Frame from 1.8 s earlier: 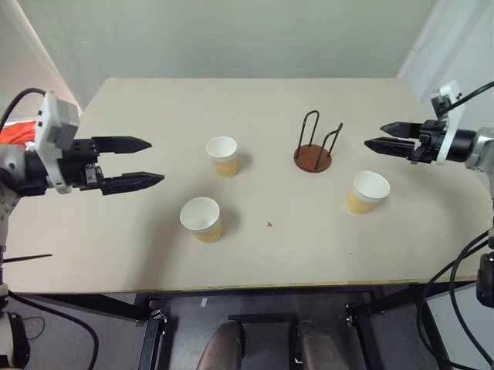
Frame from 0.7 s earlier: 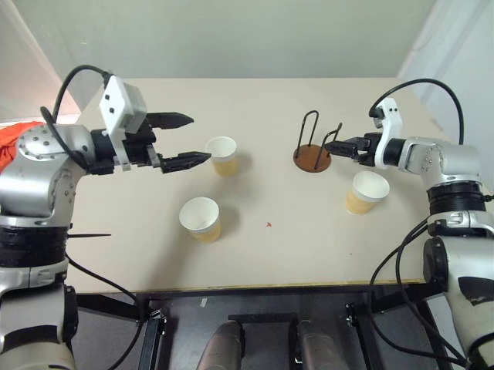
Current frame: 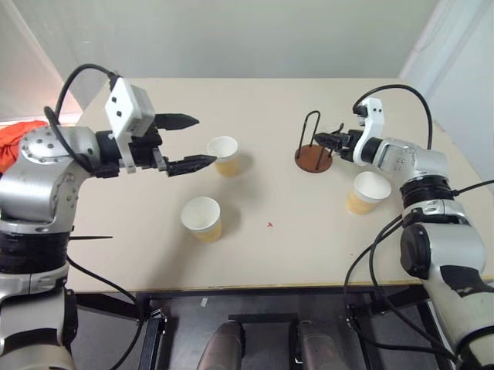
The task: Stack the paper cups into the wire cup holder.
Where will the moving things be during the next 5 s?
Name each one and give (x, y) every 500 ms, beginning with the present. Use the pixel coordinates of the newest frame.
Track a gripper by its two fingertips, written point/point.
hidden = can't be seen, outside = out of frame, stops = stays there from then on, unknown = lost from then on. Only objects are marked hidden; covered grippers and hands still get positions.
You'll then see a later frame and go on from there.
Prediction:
wire cup holder with wooden base: (317, 146) (312, 149) (287, 183) (281, 198) (276, 210) stops
white and yellow paper cup: (367, 193) (367, 193) (367, 193) (367, 193) (367, 193) (367, 193) (367, 193) (359, 193) (313, 194) (275, 207) (273, 207)
left gripper: (200, 122)/(217, 158) (198, 123)/(215, 160) (197, 151)/(202, 192) (196, 162)/(200, 204) (195, 169)/(198, 210) (204, 163)/(205, 205) (202, 168)/(203, 210) (201, 166)/(202, 209) (198, 168)/(201, 211) (194, 169)/(198, 212) (202, 192)/(195, 232)
right gripper: (320, 135)/(313, 137) (321, 136)/(317, 139) (301, 169)/(297, 173) (299, 186)/(291, 199) (307, 205)/(298, 233) (354, 181)/(347, 213) (358, 187)/(351, 217) (359, 193)/(349, 205) (315, 184)/(314, 199) (279, 176)/(286, 198) (269, 163)/(274, 198)

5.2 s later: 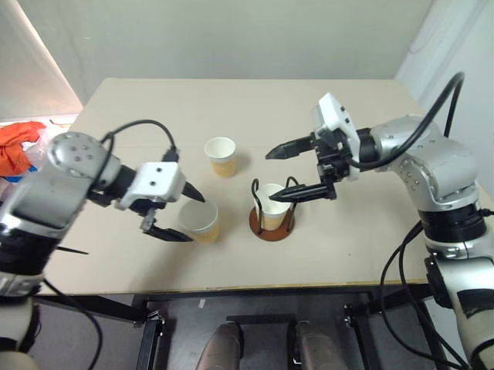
wire cup holder with wooden base: (274, 211) (277, 212) (281, 212) (284, 213) (288, 211) (291, 213) stops
white and yellow paper cup: (272, 207) (276, 208) (280, 208) (284, 209) (289, 208) (292, 210) stops
white and yellow paper cup: (201, 220) (225, 197) (255, 169) (285, 168) (288, 178) (295, 201) (292, 204) (294, 204) stops
white and yellow paper cup: (221, 157) (225, 157) (230, 157) (234, 157) (238, 156) (241, 156) (237, 156) (237, 154) (236, 152) (250, 158) (292, 179)
left gripper: (205, 201)/(194, 240) (229, 188)/(223, 222) (251, 165)/(253, 194) (274, 167)/(279, 190) (282, 175)/(280, 193) (305, 169)/(288, 189) (255, 138)/(248, 158) (246, 145)/(243, 160) (238, 152)/(239, 161) (247, 159)/(249, 171) (277, 176)/(279, 193)
right gripper: (265, 157)/(269, 198) (306, 161)/(304, 202) (356, 163)/(350, 207) (398, 165)/(388, 211) (400, 165)/(385, 211) (396, 163)/(380, 209) (385, 156)/(371, 201) (391, 163)/(375, 207) (398, 169)/(380, 214) (399, 172)/(382, 216) (399, 180)/(385, 224)

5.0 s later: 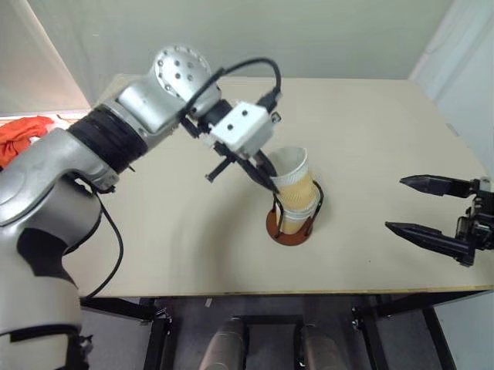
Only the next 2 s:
white and yellow paper cup: (292, 179) (293, 180) (292, 180) (291, 192) (290, 201)
left gripper: (277, 176)/(279, 193) (281, 179)/(281, 194) (272, 177)/(271, 192) (233, 172)/(230, 194) (187, 173)/(183, 200)
right gripper: (399, 180)/(385, 224) (406, 181)/(387, 224) (403, 177)/(385, 218) (383, 163)/(372, 201) (371, 147)/(367, 182)

